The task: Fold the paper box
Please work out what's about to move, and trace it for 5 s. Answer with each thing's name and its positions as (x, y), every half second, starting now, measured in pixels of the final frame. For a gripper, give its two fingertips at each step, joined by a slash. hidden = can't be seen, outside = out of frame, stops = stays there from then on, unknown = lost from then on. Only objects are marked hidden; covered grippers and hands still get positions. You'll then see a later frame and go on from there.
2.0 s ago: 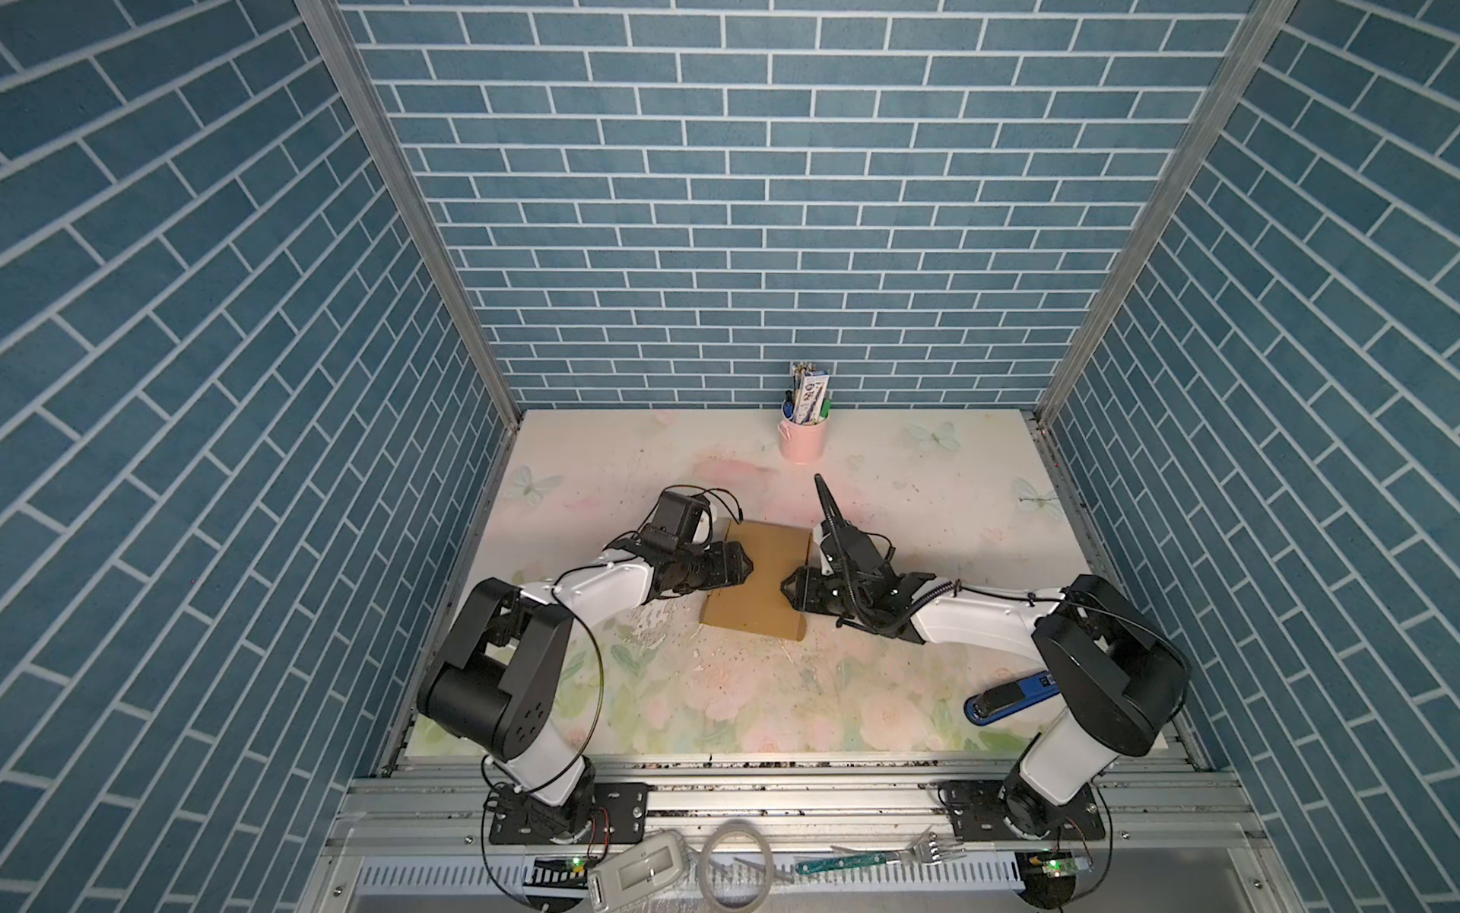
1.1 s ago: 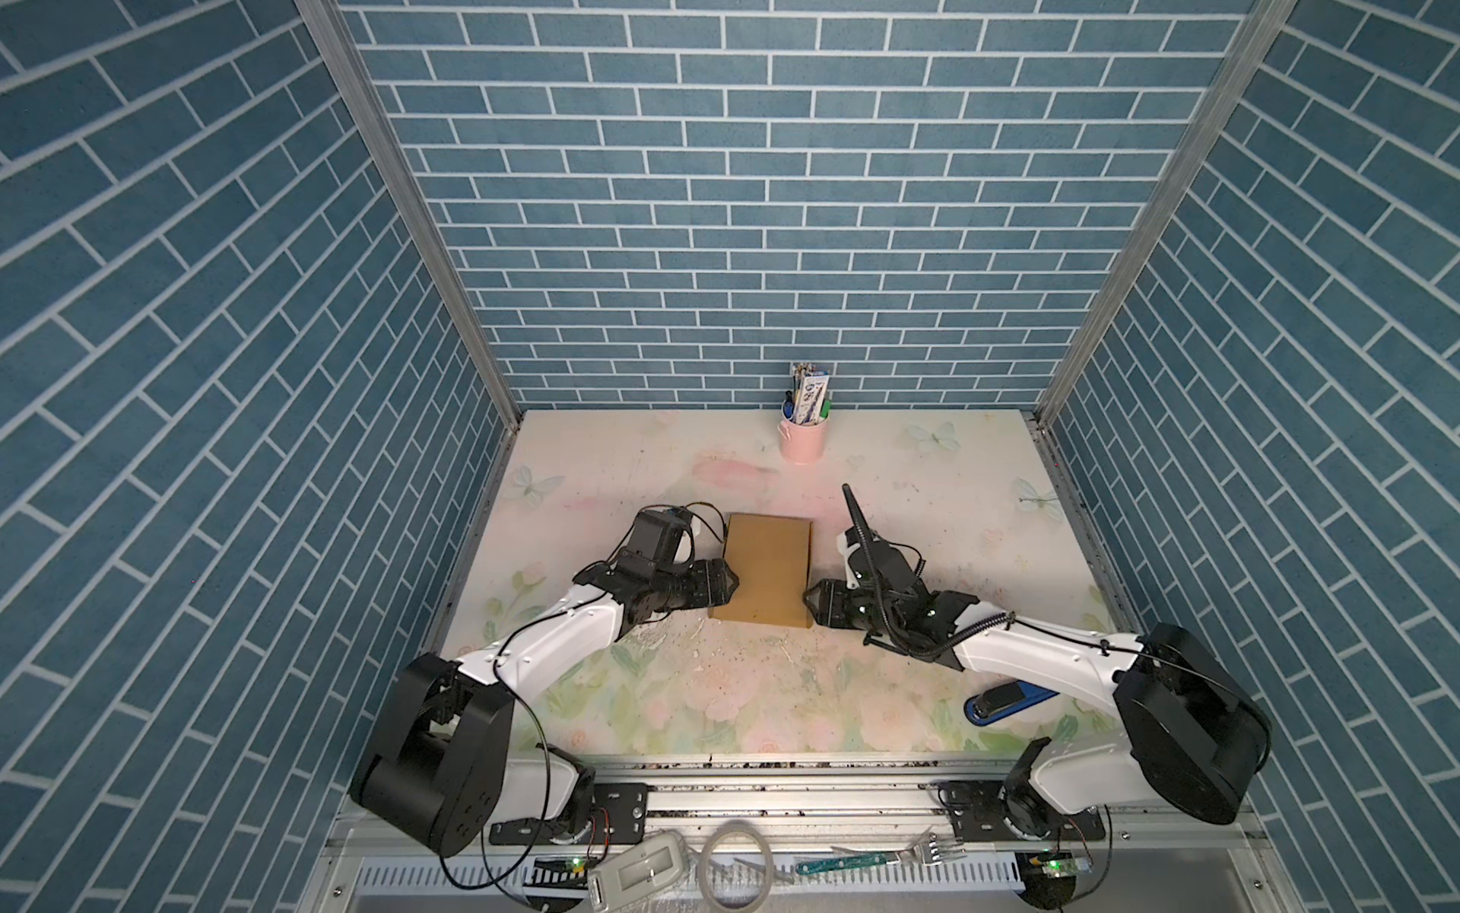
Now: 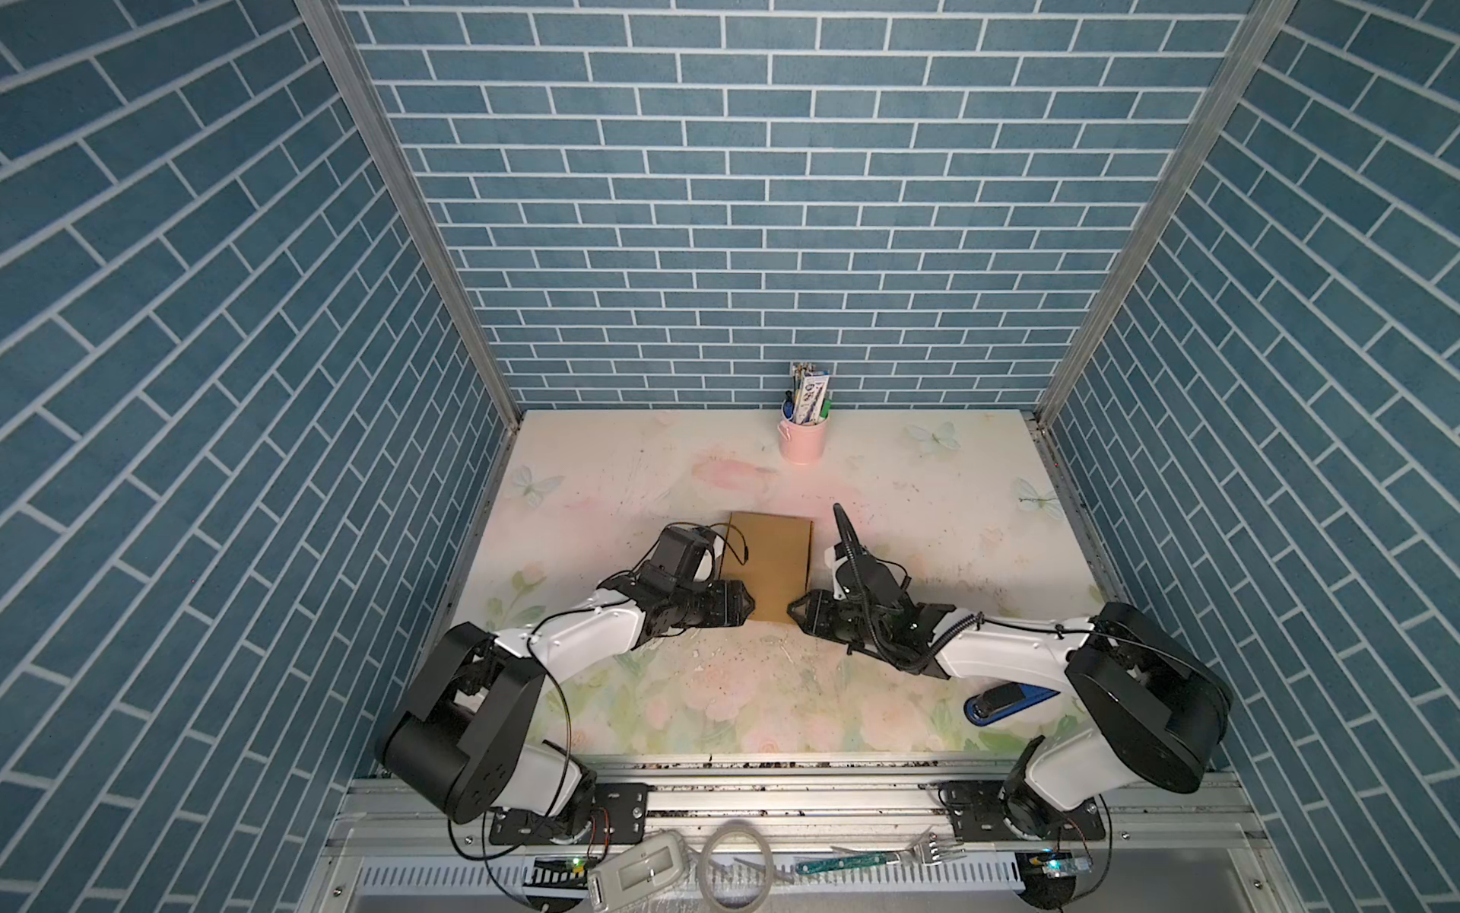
robot's left gripper: (718, 608)/(753, 606) (717, 608)/(753, 607) (714, 611)/(750, 610) (704, 613)/(741, 613) (691, 631)/(727, 629) (680, 635)/(715, 631) (676, 621)/(711, 618) (696, 541)/(733, 540) (737, 507)/(770, 517) stops
robot's right gripper: (789, 610)/(803, 614) (792, 610)/(803, 613) (800, 602)/(808, 604) (804, 595)/(809, 597) (802, 591)/(807, 592) (801, 587)/(806, 588) stops

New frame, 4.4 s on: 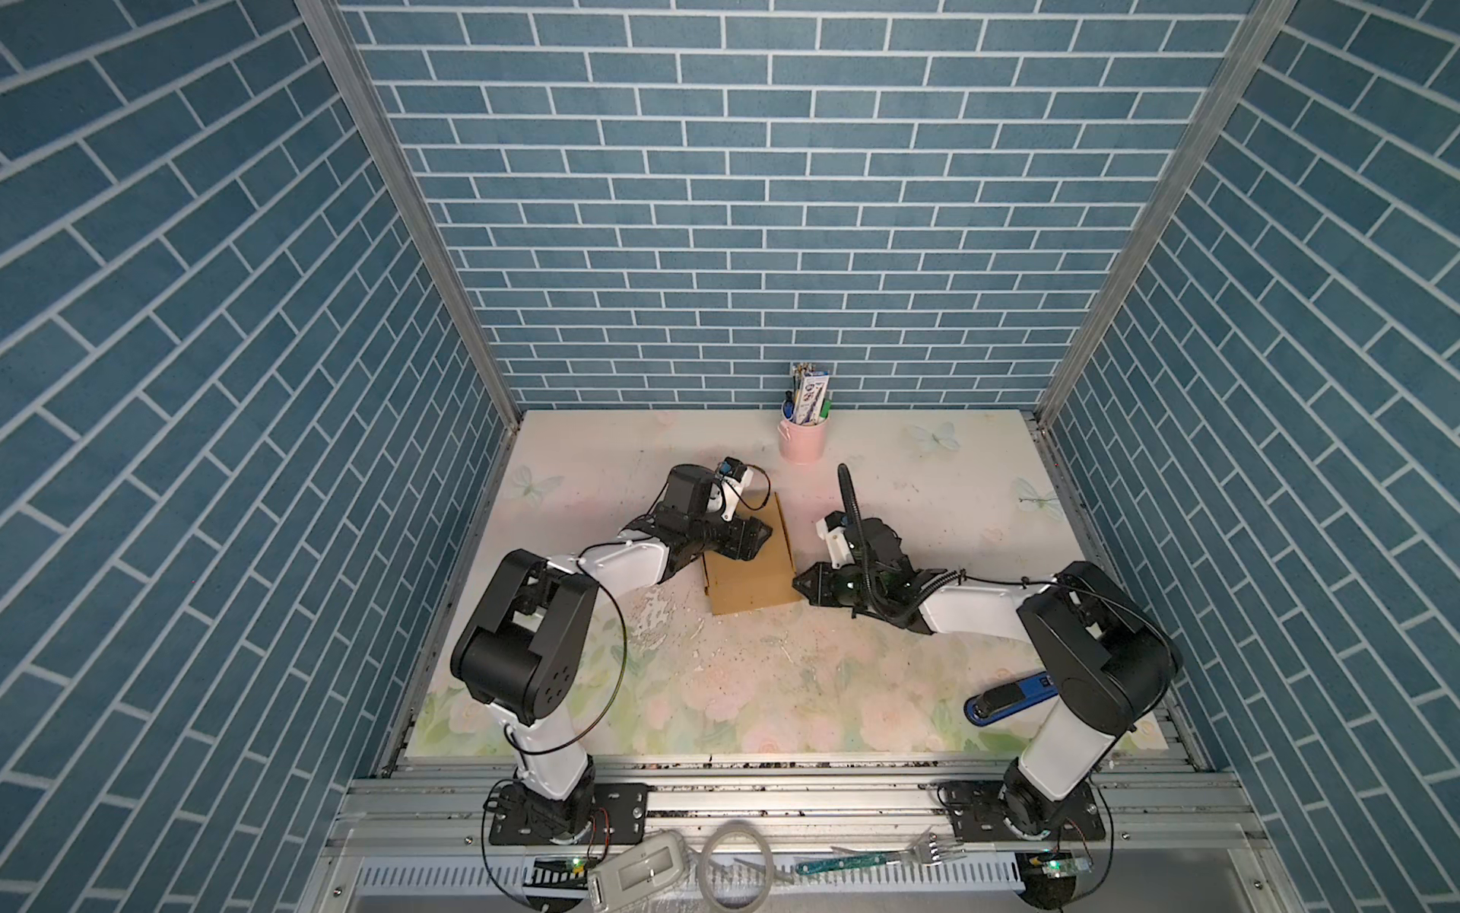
robot's left gripper: (738, 518)/(770, 530) (733, 513)/(764, 523) (733, 514)/(764, 523) (729, 518)/(759, 527) (723, 528)/(753, 535) (726, 542)/(757, 549) stops
robot's right gripper: (795, 583)/(798, 583) (794, 583)/(797, 583) (793, 583)/(796, 583) (799, 573)/(802, 573) (807, 560)/(810, 560) (811, 542)/(815, 541) (809, 528)/(812, 528) (825, 550)/(842, 548) (813, 584)/(828, 579) (804, 602)/(811, 600) (805, 602)/(806, 601)

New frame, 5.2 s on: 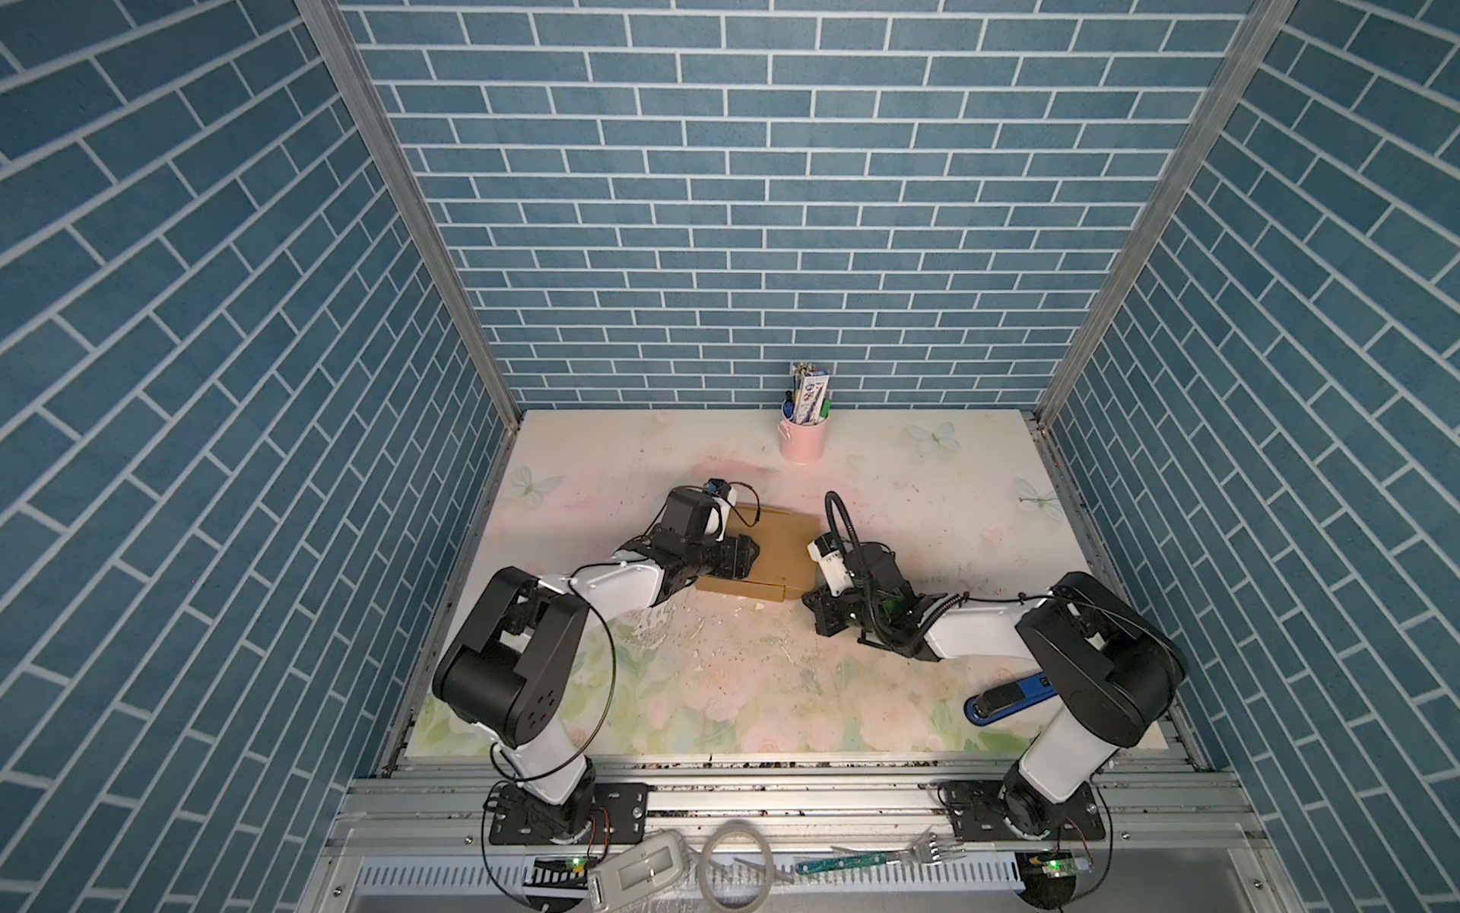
robot's left gripper: (727, 548)/(758, 554) (722, 546)/(754, 552) (718, 545)/(751, 550) (724, 547)/(756, 553) (725, 547)/(757, 553) (725, 547)/(757, 553) (726, 545)/(758, 551) (728, 544)/(760, 550) (742, 549)/(773, 557) (755, 550)/(786, 560) (755, 554)/(789, 564)
robot's right gripper: (803, 600)/(803, 600) (795, 600)/(795, 600) (787, 596)/(787, 596) (793, 608)/(799, 606) (803, 585)/(809, 583) (807, 589)/(813, 588) (800, 586)/(806, 585) (789, 581)/(795, 580) (849, 566)/(856, 567) (822, 542)/(829, 543) (831, 543)/(839, 544)

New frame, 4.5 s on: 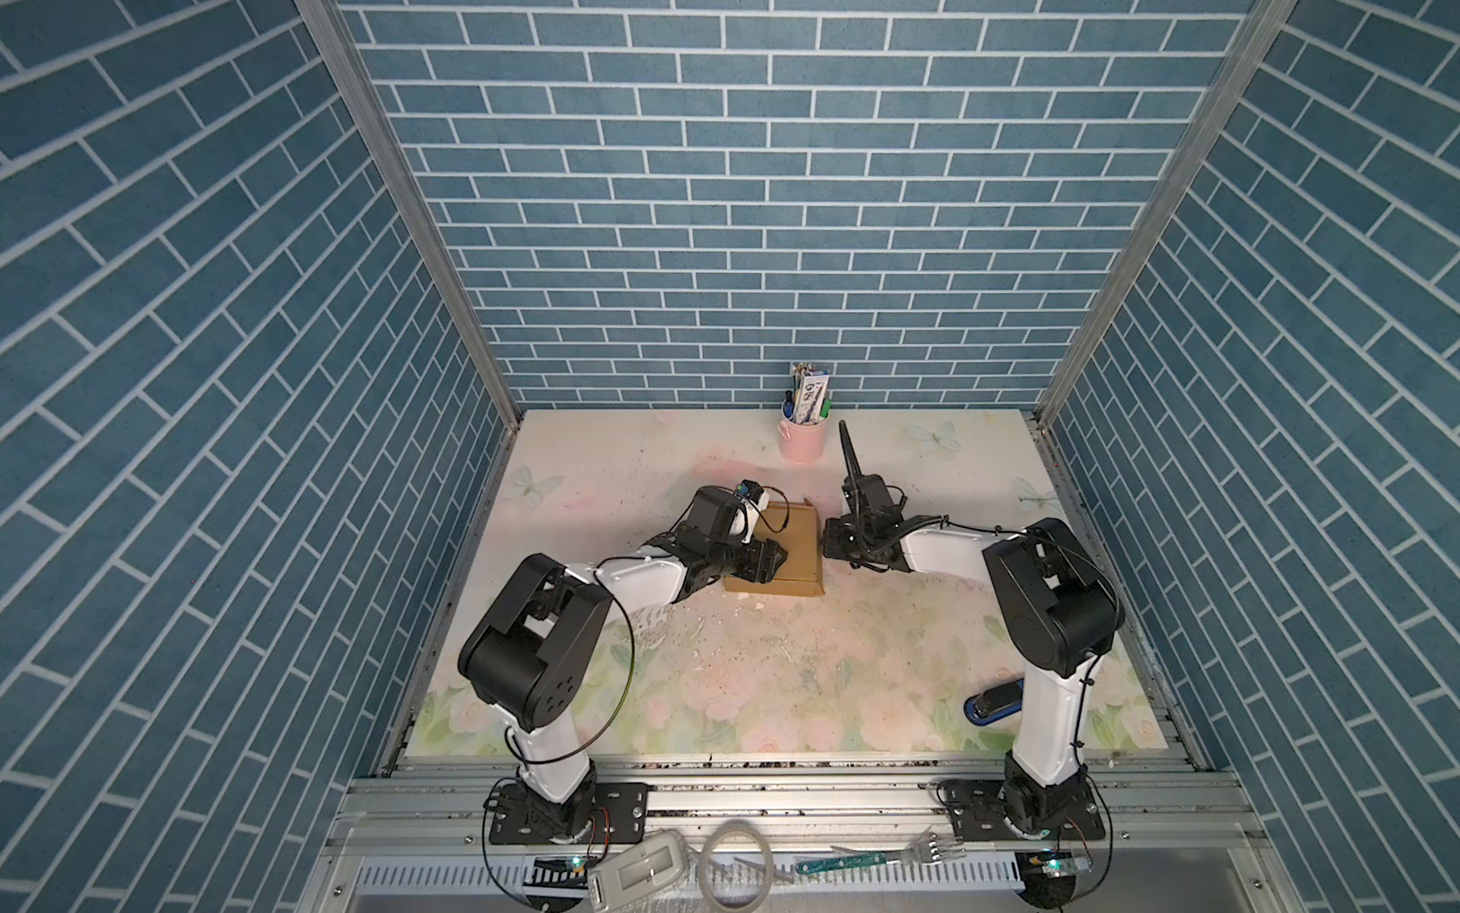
robot's left gripper: (755, 550)/(786, 560) (755, 554)/(789, 564) (702, 563)/(739, 563) (690, 603)/(726, 602) (704, 571)/(739, 571) (697, 570)/(739, 569) (616, 517)/(677, 511) (528, 560)/(588, 539) (541, 567)/(596, 551) (577, 548)/(632, 550) (569, 536)/(625, 536)
robot's right gripper: (822, 542)/(829, 543) (831, 543)/(839, 544) (848, 556)/(857, 558) (829, 566)/(838, 567) (824, 562)/(834, 563) (830, 551)/(850, 555) (909, 504)/(948, 507) (1014, 556)/(1059, 575) (1009, 552)/(1054, 569) (997, 547)/(1040, 560) (972, 529)/(1025, 536)

